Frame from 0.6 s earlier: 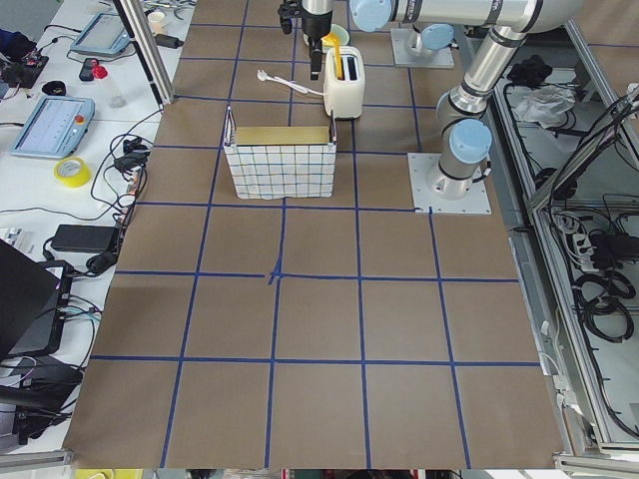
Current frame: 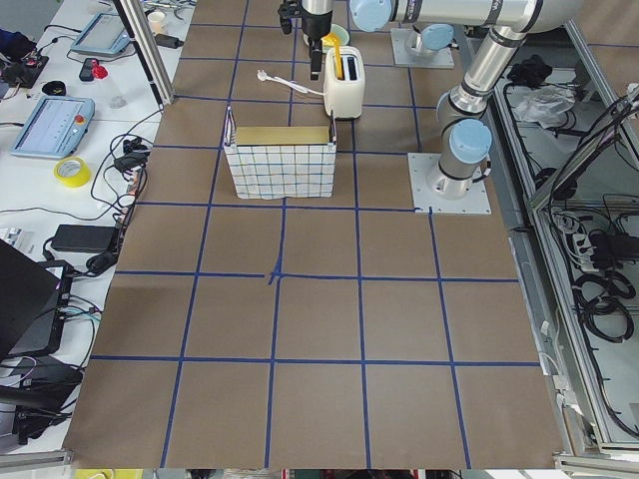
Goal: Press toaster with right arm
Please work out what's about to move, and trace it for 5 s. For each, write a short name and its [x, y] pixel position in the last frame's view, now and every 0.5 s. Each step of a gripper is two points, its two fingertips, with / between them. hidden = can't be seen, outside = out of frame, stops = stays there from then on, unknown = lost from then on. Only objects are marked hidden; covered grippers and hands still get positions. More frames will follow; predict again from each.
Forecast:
right gripper: outside outside outside outside outside [347, 16]/[347, 15] [345, 28]/[345, 27] [343, 40]/[343, 39] [342, 44]/[342, 43] stops

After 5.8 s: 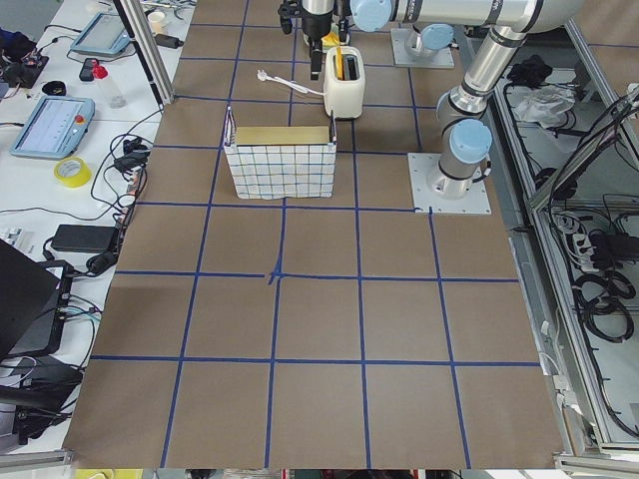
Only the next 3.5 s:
right gripper: [342, 53]/[342, 52] [342, 56]/[342, 55] [339, 46]/[339, 45] [335, 32]/[335, 31] outside outside outside outside

